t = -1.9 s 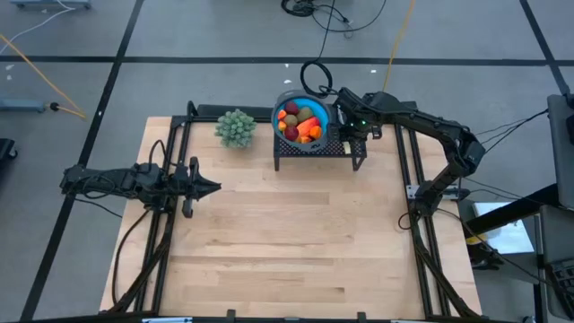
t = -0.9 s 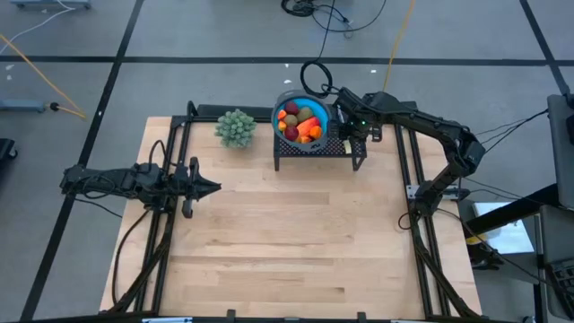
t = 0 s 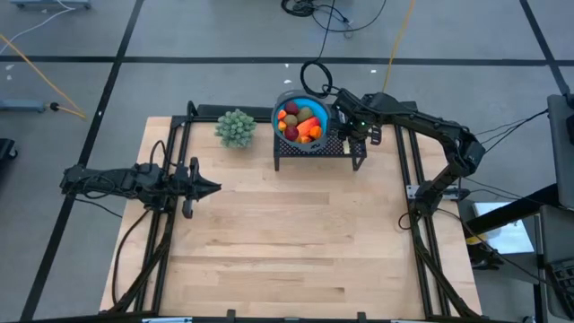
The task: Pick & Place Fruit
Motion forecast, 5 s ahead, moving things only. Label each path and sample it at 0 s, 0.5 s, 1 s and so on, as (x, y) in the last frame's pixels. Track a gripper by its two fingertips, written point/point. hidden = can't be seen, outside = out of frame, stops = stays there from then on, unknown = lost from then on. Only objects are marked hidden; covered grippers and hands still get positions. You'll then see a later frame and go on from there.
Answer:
robot's right gripper: (342, 140)/(348, 142) (342, 140)/(348, 142) (342, 140)/(348, 142) (345, 136)/(350, 138) (359, 137)/(362, 136) (361, 141)/(361, 141) (365, 149)/(365, 149) (361, 171)/(361, 171) (377, 169)/(377, 169) (370, 179)/(370, 179) (370, 180)/(370, 180)

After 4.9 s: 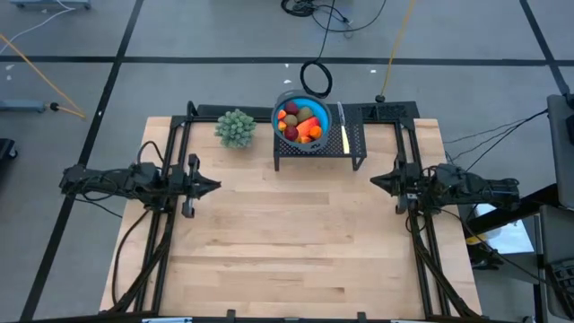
robot's right gripper: (371, 179)/(371, 179) (362, 186)/(362, 186) (360, 187)/(360, 187) (360, 185)/(360, 185) stops

